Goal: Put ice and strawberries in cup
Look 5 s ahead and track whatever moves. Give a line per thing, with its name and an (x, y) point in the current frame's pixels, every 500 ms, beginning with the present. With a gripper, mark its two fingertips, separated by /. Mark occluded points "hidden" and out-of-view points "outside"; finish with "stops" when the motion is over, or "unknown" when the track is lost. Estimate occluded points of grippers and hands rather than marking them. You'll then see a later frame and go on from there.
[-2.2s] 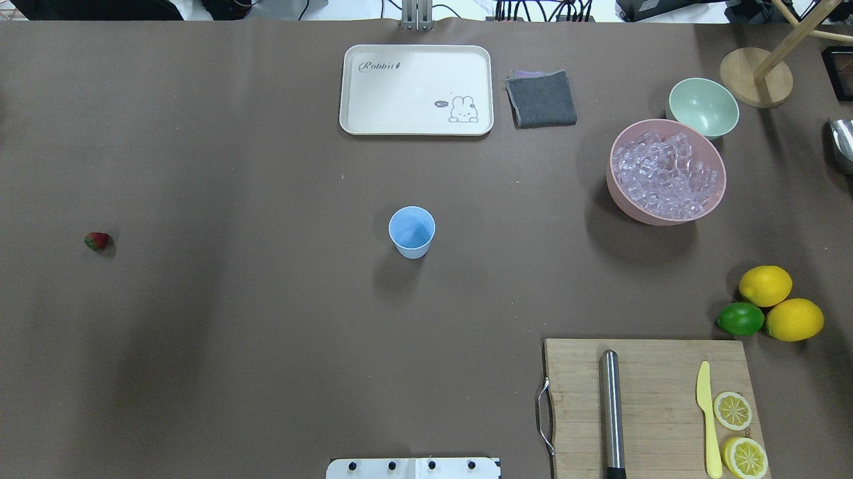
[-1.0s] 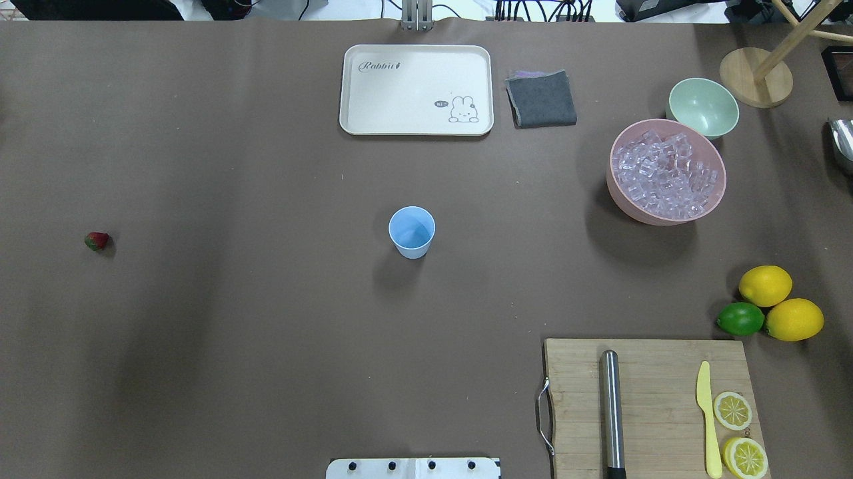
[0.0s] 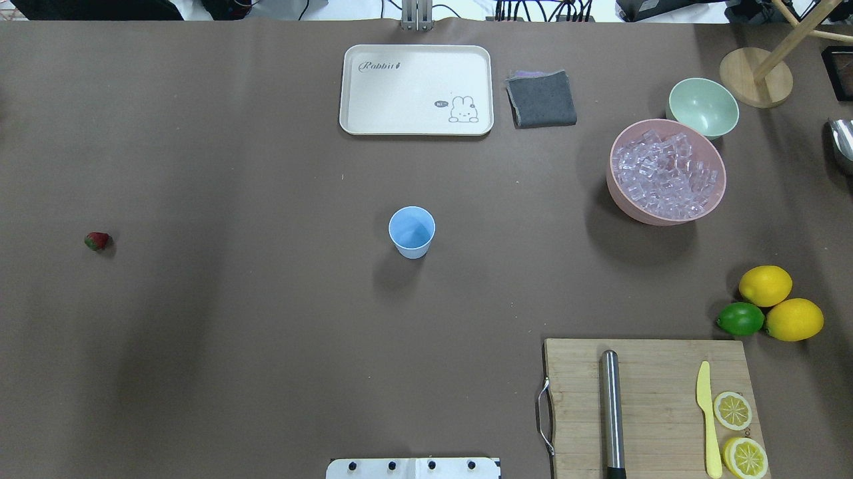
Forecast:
robot gripper: outside outside outside outside outside outside outside (775, 138)/(822, 142) (689, 147)/(740, 152) (662, 164)/(706, 166) (645, 171)/(685, 172)

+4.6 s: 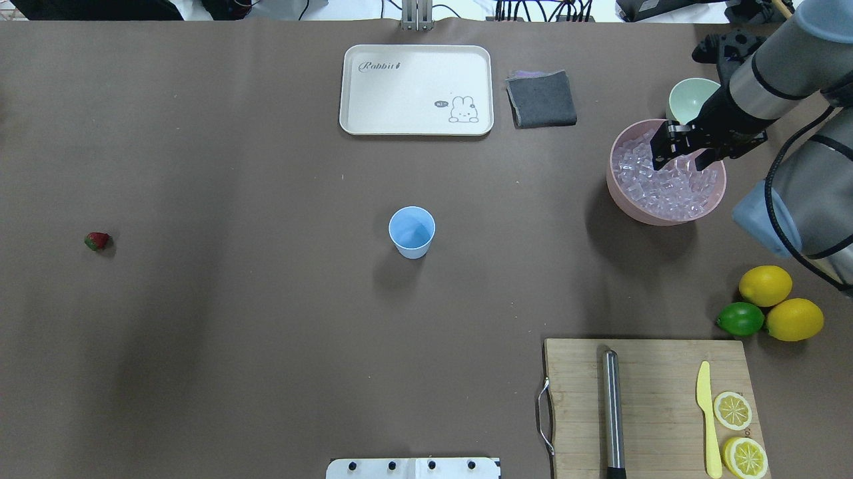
clear ice cube: (644, 197) (644, 197) (644, 197) (644, 197) (644, 197) (644, 197) (644, 197) (644, 197) (645, 198) (631, 181) (616, 163)
robot gripper: (657, 168)/(700, 169) (641, 172)/(681, 172) (626, 177)/(662, 176) (625, 180)/(663, 178) (625, 187)/(661, 185) (626, 193)/(662, 193) (628, 195)/(664, 195) (628, 197)/(664, 196) (631, 201)/(659, 199) (619, 184)/(643, 184) (605, 166)/(626, 166)

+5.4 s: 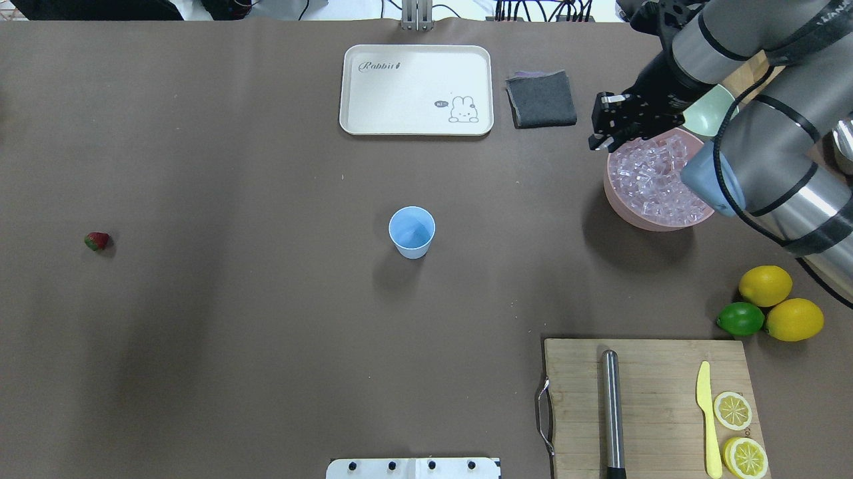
clear ice cube: (602, 146) (499, 182) (448, 222) (426, 229) (416, 231) (412, 238) stops
robot gripper: (593, 149)/(610, 150) (487, 185)/(507, 190) (436, 225)/(456, 229) (415, 232)/(435, 236) (400, 226)/(431, 232) (400, 206)/(453, 219) (475, 169)/(534, 184) (578, 156)/(635, 155) (630, 155)/(684, 139) (631, 156)/(681, 140) (635, 167)/(682, 150)

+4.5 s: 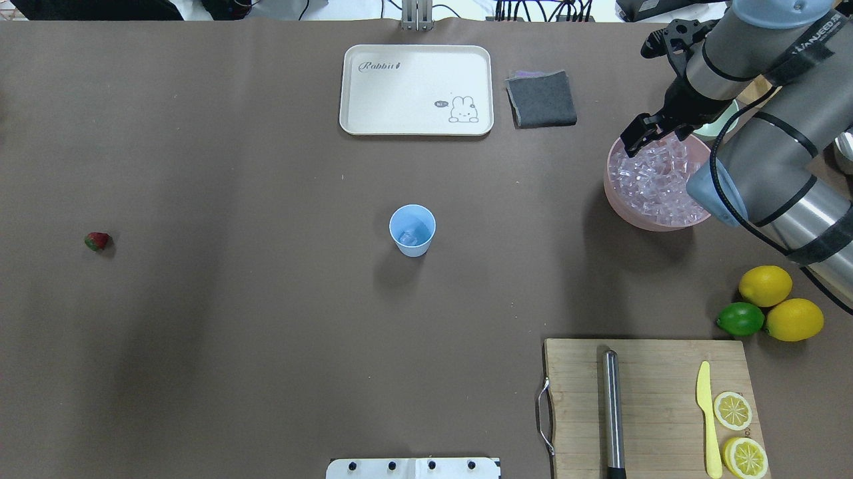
clear ice cube: (644, 181) (644, 181) (644, 181) (644, 181) (644, 181) (644, 181) (645, 179) (651, 166) (623, 155) (540, 182) (452, 212)
robot gripper: (630, 156)/(681, 140) (635, 166)/(682, 149) (630, 173)/(676, 156) (627, 178)/(672, 161) (624, 183)/(669, 167) (627, 186)/(664, 173) (634, 183)/(653, 175) (641, 170)/(659, 162) (612, 158)/(631, 151) (529, 183)/(549, 180) (441, 213)/(462, 213)

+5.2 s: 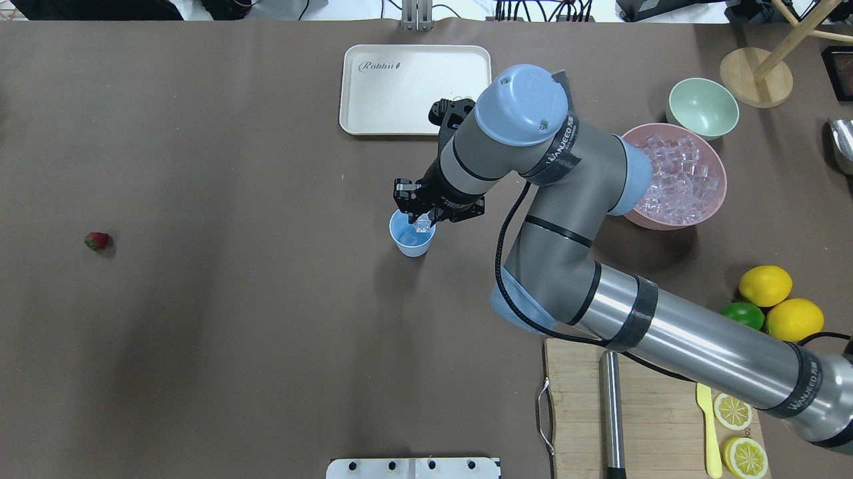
robot gripper: (412, 222)/(433, 224) (409, 218)/(430, 221) (403, 209)/(443, 217) (438, 194)/(495, 204) (549, 183)/(607, 186) (643, 179)/(703, 175) (656, 179)/(716, 178) (635, 192)/(695, 197) (639, 191)/(691, 195) (632, 181)/(681, 184) (632, 182)/(680, 185)

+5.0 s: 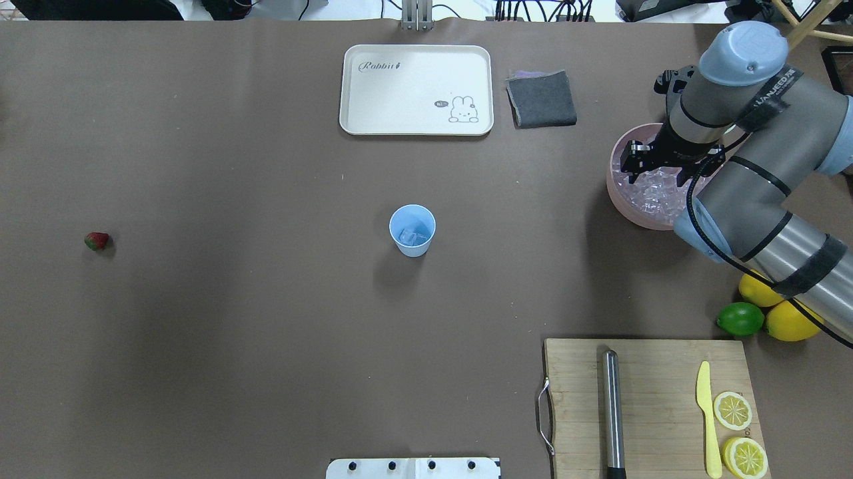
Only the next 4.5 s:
clear ice cube: (654, 194) (654, 194) (655, 194) (655, 195) (658, 189) (653, 163) (617, 146) (528, 170) (461, 201) (434, 218)
robot gripper: (632, 182)/(680, 185) (632, 187)/(675, 189) (634, 192)/(670, 193) (641, 196)/(666, 197) (647, 191)/(665, 192) (643, 166)/(661, 166) (607, 148)/(625, 150) (518, 173)/(536, 175) (450, 203)/(469, 206) (424, 220)/(442, 223)

